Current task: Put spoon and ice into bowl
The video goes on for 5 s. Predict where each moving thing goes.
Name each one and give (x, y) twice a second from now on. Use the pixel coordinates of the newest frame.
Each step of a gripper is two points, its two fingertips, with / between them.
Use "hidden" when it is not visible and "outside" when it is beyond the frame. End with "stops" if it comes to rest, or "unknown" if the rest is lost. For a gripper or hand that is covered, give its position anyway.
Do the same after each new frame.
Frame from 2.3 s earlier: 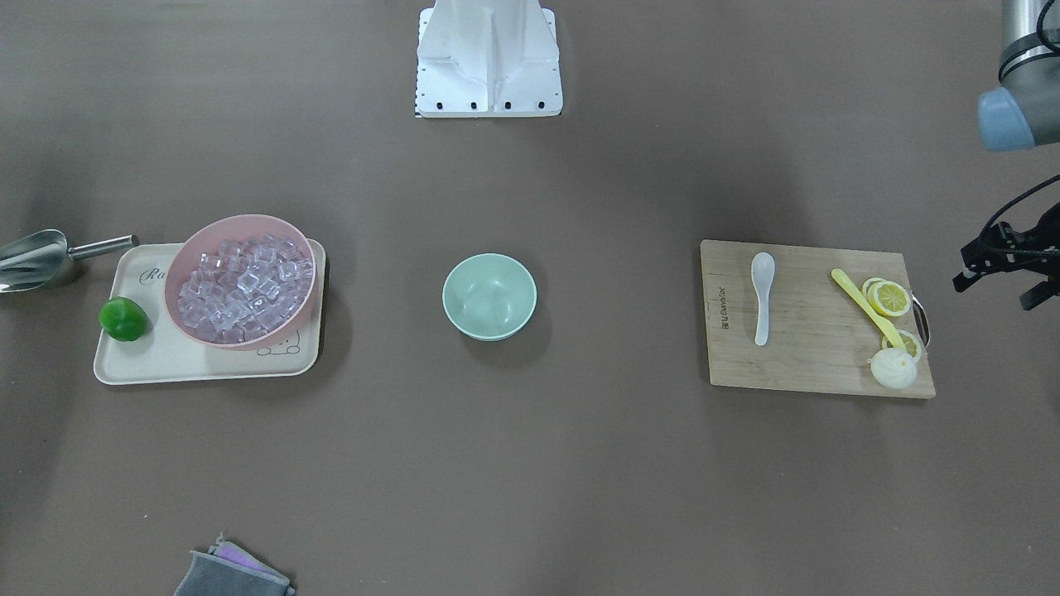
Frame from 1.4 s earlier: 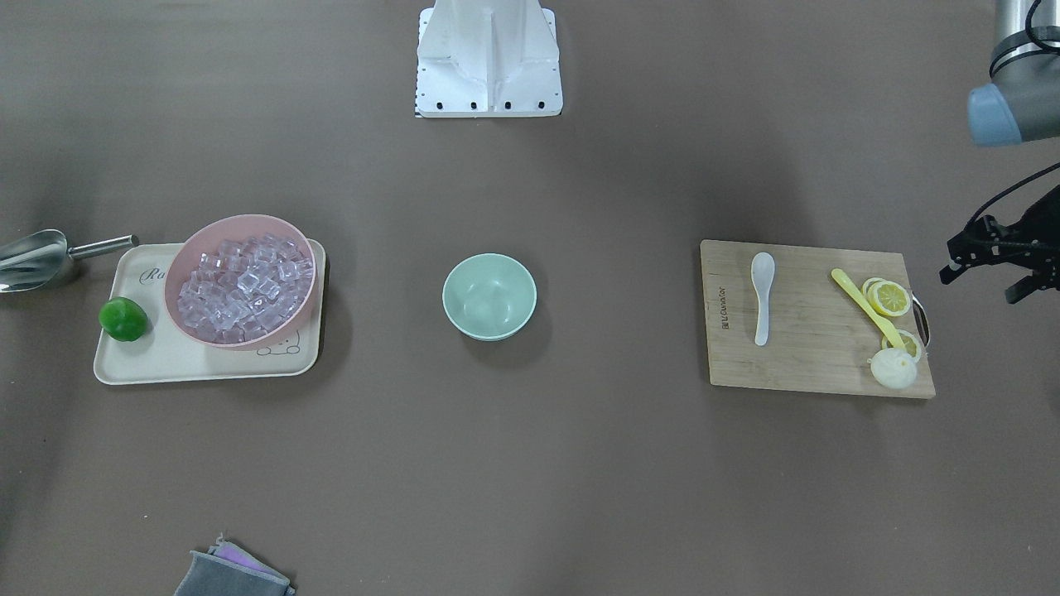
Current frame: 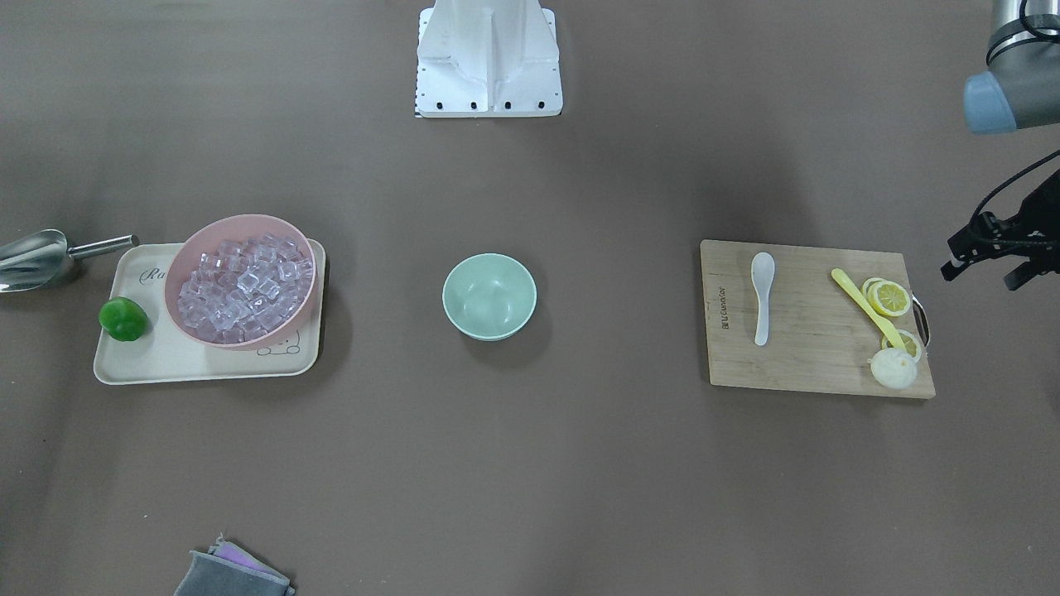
clear ice cube: (247, 283) (247, 283) (247, 283) (247, 283) (247, 283) (247, 283) (245, 283) (242, 283) (307, 275) (379, 266) (443, 259)
robot's left gripper: (1002, 286)/(944, 277) (890, 306)/(832, 298) (793, 311)/(737, 300) (777, 314)/(723, 302) (775, 318)/(720, 305) (775, 318)/(720, 305) (775, 317)/(720, 304) (774, 317)/(720, 304) (773, 316)/(718, 303) (774, 317)/(721, 305) (779, 321)/(725, 310)
robot's right gripper: outside (81, 281)/(4, 300) (231, 248)/(170, 265) (262, 249)/(214, 269) (264, 259)/(219, 280) (267, 274)/(229, 293) (259, 278)/(228, 293) (252, 282)/(235, 290) (257, 273)/(240, 282) (347, 258)/(330, 266) (464, 260)/(448, 265)

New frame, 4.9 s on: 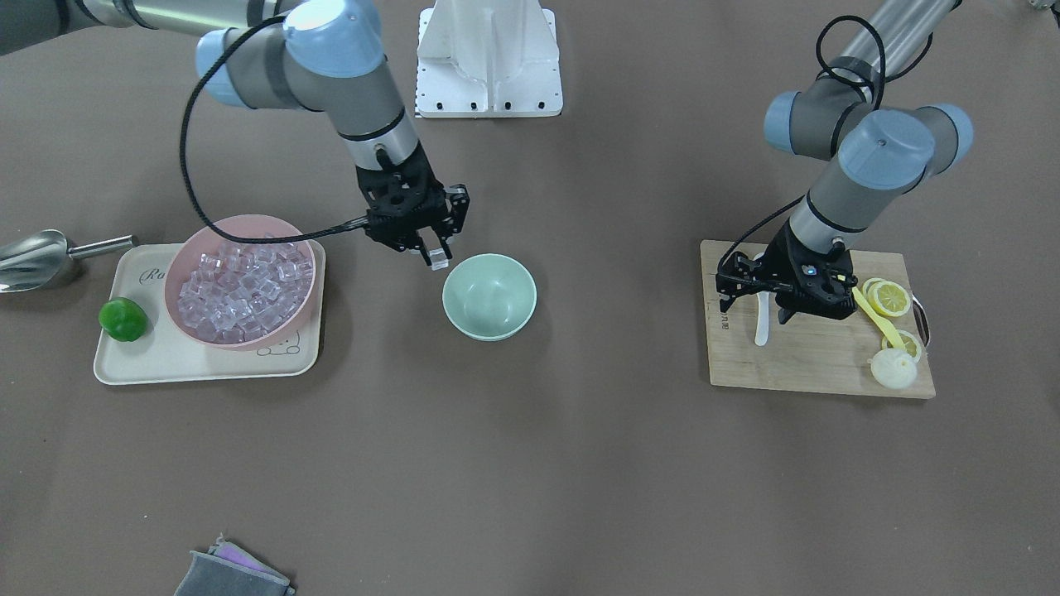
white spoon: (762, 293) (762, 293) (762, 293) (761, 293) (741, 293) (634, 294) (550, 296) (528, 303) (505, 310) (495, 313) (495, 313)
clear ice cube: (437, 258) (469, 260) (489, 271) (489, 296) (489, 316) stops
robot's left gripper: (779, 320)/(725, 309) (782, 321)/(728, 310) (782, 323)/(731, 313) (778, 321)/(744, 316) (762, 320)/(752, 318) (676, 317)/(665, 315) (532, 321)/(520, 320) (522, 320)/(488, 315) (635, 339)/(572, 328) (877, 337)/(803, 317) (1030, 295)/(954, 275)
robot's right gripper: (450, 258)/(434, 263) (492, 261)/(477, 266) (503, 265)/(478, 271) (511, 259)/(450, 275) (499, 254)/(438, 270) (366, 271)/(300, 292) (215, 288)/(145, 314) (186, 289)/(115, 314) (112, 315)/(33, 339) outside outside

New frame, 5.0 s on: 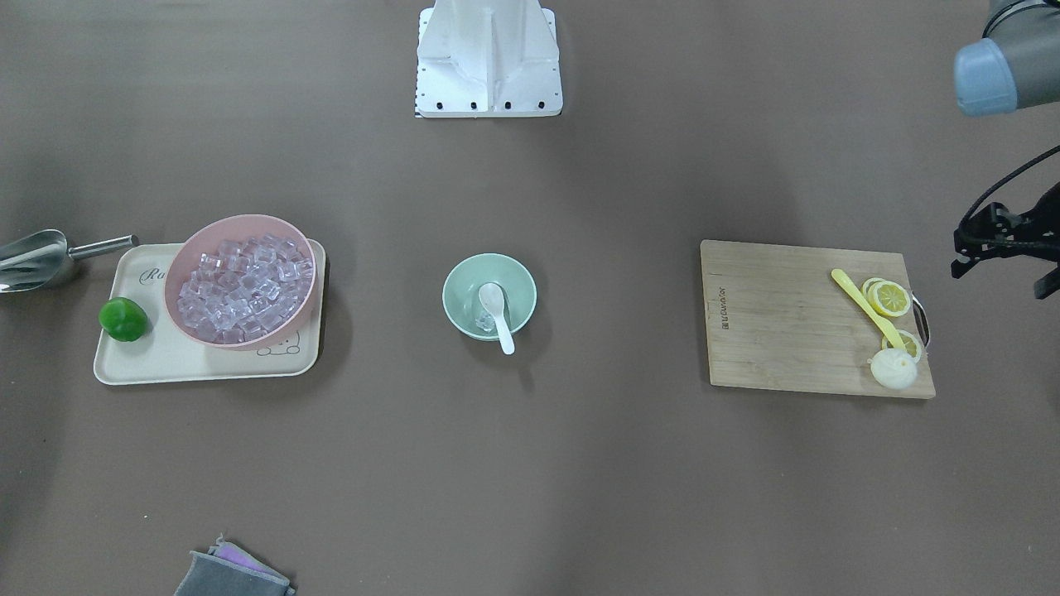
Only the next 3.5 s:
robot's left gripper: (1033, 293)/(957, 274) (1037, 284)/(960, 263) (1044, 277)/(970, 262) (1055, 269)/(983, 259) stops

